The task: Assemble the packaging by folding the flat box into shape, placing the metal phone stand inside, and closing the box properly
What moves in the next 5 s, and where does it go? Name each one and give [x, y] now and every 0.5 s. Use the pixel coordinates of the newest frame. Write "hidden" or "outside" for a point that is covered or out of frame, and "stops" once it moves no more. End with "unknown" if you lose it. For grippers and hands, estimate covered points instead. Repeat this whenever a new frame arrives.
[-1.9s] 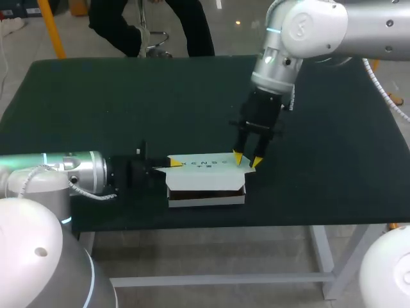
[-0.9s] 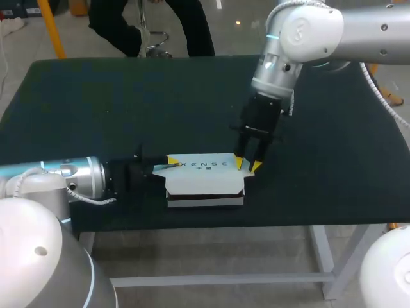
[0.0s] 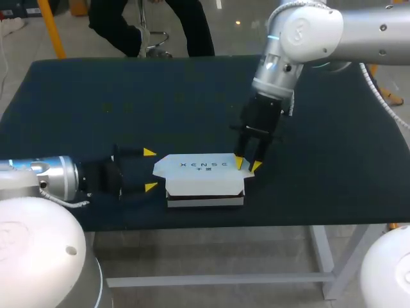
robot's left gripper: [150, 169] [130, 155] [127, 145] [139, 132] [146, 127] [148, 128] [156, 132] [159, 134] [164, 143] [167, 159] [167, 168]

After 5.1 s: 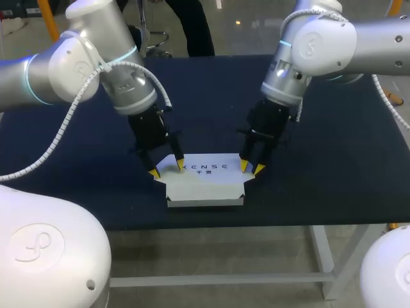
robot's left gripper: [167, 169] [170, 171] [172, 172] [172, 175] [172, 176] [170, 179] stops
robot's right gripper: [251, 169] [249, 168] [246, 169] [246, 173] [246, 174] [246, 176] stops

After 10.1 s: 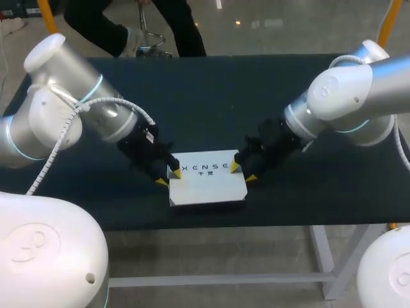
robot's left gripper: [171, 177] [171, 174] [172, 171] [171, 168] [171, 166] [170, 166] [170, 166] [171, 165] [172, 164] [172, 162] [172, 159]
robot's right gripper: [242, 174] [243, 171] [242, 169] [241, 167] [241, 165] [241, 165] [241, 165] [241, 165] [240, 165] [242, 162] [242, 158]

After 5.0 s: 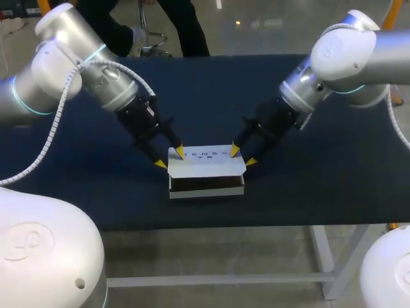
robot's left gripper: [172, 159] [172, 156] [171, 154] [171, 153] [172, 153] [173, 152] [173, 152] [173, 151] [172, 150] [173, 148] [173, 146]
robot's right gripper: [242, 158] [241, 157] [240, 156] [240, 153] [240, 153] [240, 150] [241, 149] [240, 147] [240, 145] stops

